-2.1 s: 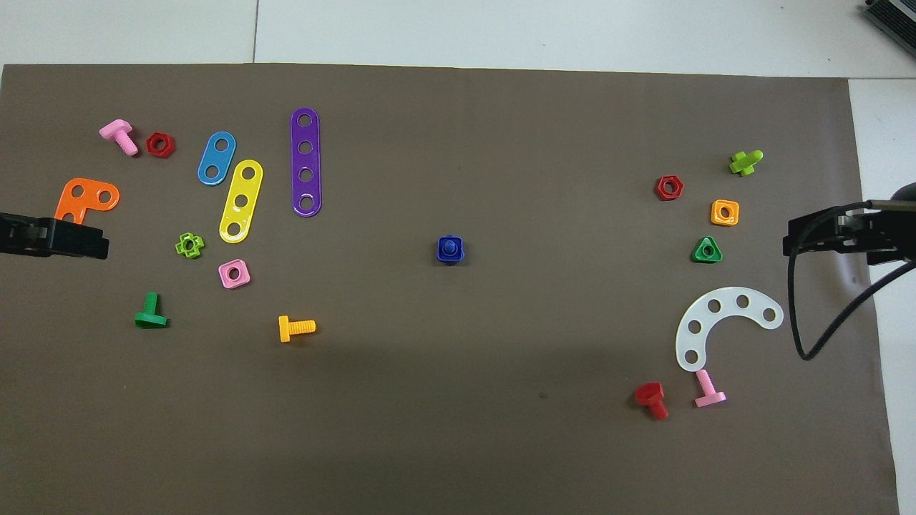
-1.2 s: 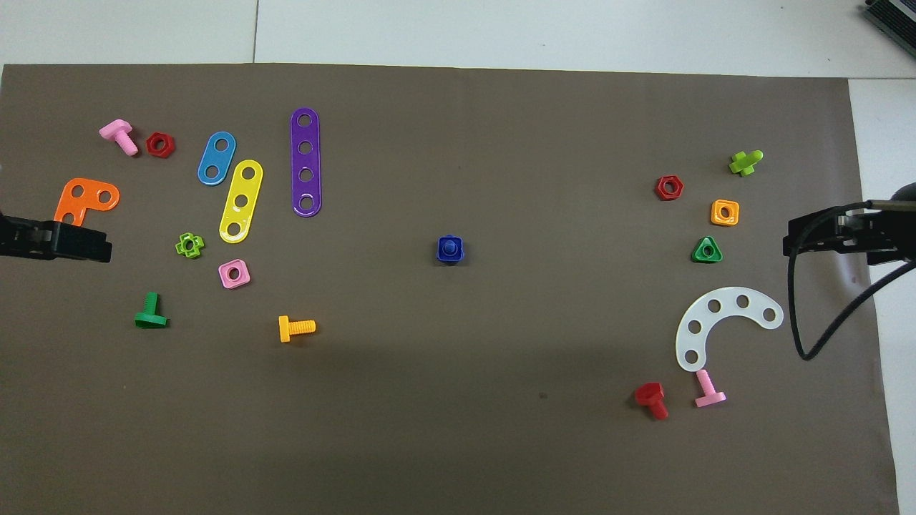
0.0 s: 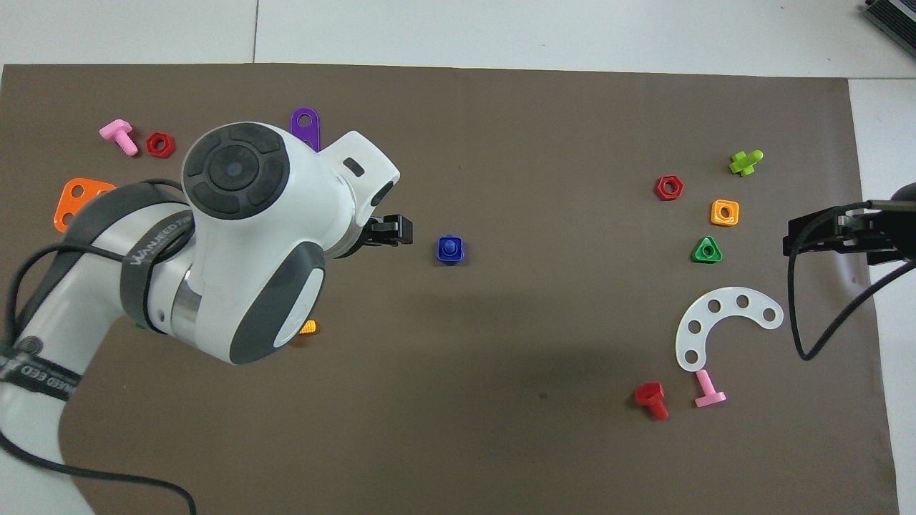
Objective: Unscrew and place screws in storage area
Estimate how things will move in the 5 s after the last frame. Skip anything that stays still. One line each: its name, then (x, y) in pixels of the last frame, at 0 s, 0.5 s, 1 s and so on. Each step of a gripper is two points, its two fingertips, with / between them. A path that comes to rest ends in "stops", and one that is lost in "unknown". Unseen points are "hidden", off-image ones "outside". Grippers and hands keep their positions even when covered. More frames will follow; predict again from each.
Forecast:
robot's left gripper: (390, 235)/(328, 237) (454, 243)/(401, 241) (468, 239)/(421, 237) (467, 240)/(423, 237) (463, 242)/(423, 239) (466, 246)/(427, 242) (467, 250)/(431, 247) (464, 251)/(433, 248) (460, 250)/(436, 248) (456, 251)/(431, 249) (457, 240)/(431, 238)

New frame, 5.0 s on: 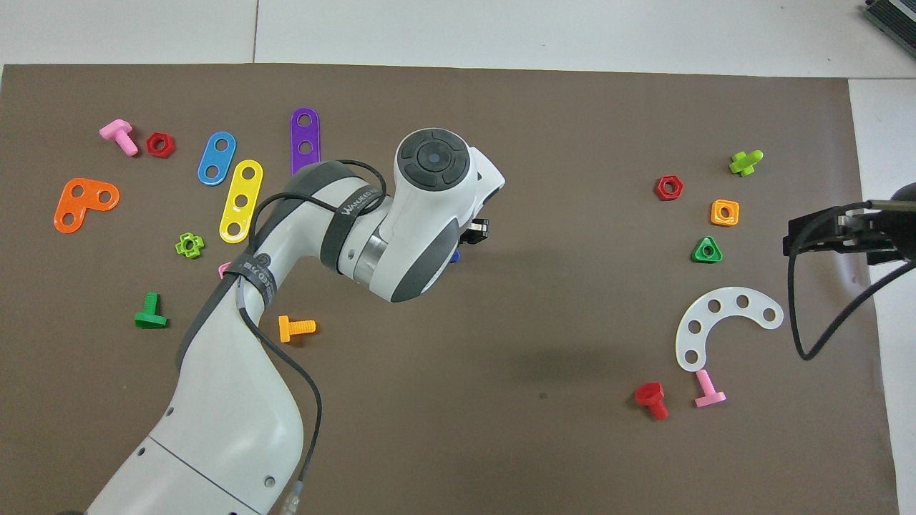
blue square nut: hidden (365, 196) (306, 215) (289, 242) stops
blue triangular-head screw: (447, 250) (447, 250) (447, 250) (447, 250) (447, 250) hidden hidden hidden hidden (580, 193) (664, 226)
robot's left gripper: (456, 239)/(430, 237) (386, 201)/(360, 200) (317, 217)/(292, 212) (300, 245)/(276, 239) (297, 236)/(248, 224) (206, 221)/(146, 214) (123, 247)/(51, 243) (98, 255)/(19, 254) stops
robot's right gripper: (870, 254)/(791, 246) (870, 254)/(791, 246) (866, 254)/(787, 246) (730, 225)/(659, 219) (518, 232)/(459, 225) (469, 240)/(418, 240) (460, 245)/(427, 246) (449, 245)/(439, 246) (458, 235)/(447, 235) (612, 181)/(599, 180) (674, 221)/(662, 220)

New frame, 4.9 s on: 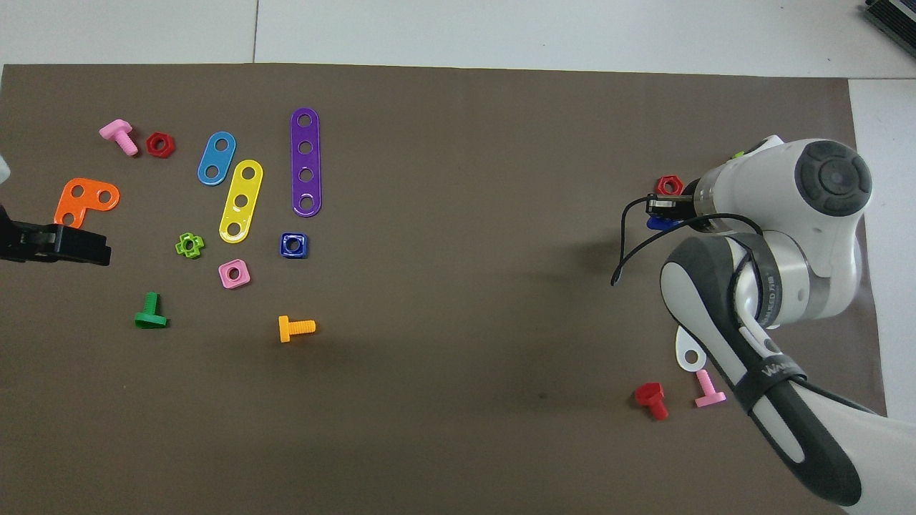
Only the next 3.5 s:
blue triangular-head screw: (663, 219) (668, 244) stops
robot's left gripper: (98, 254)/(18, 252) (98, 254)/(18, 252) (98, 254)/(18, 252) (98, 253)/(18, 251) (92, 246)/(10, 244) (92, 231)/(11, 228) (103, 234)/(24, 231) (106, 237)/(28, 234)
robot's right gripper: (673, 214)/(661, 213) (679, 239)/(668, 238) (687, 239)/(660, 236) (749, 213)/(692, 206) (873, 241)/(796, 231) (885, 253)/(804, 244) stops

